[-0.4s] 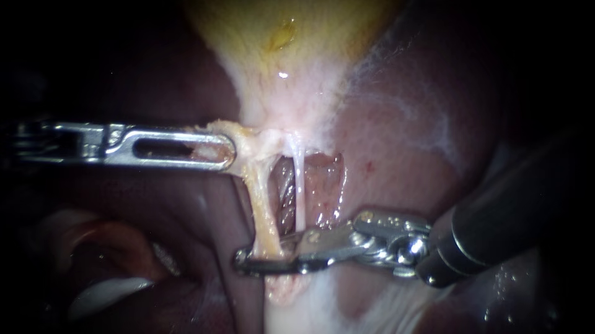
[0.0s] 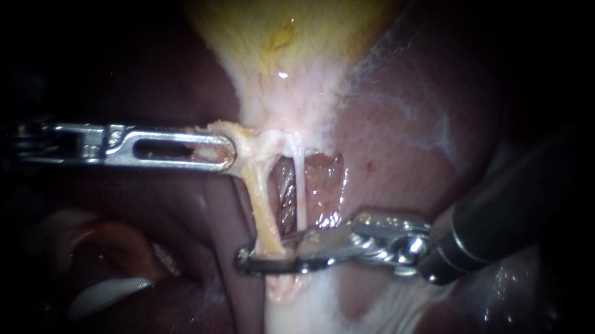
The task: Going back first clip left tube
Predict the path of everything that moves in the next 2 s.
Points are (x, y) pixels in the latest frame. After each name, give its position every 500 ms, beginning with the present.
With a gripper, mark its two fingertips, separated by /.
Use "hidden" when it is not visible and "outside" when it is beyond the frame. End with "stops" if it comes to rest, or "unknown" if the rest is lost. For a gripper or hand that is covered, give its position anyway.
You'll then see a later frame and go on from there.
yellowish tissue tube: (262, 208) (261, 201) (260, 202) (271, 207) (286, 209)
left gripper: (236, 154)/(233, 149) (235, 153)/(232, 148) (233, 154)/(231, 149) (254, 162)/(251, 160) (280, 168)/(276, 168)
right gripper: (243, 253)/(241, 266) (265, 223)/(259, 272) (337, 176)/(338, 232) (354, 173)/(357, 230) (361, 168)/(362, 227)

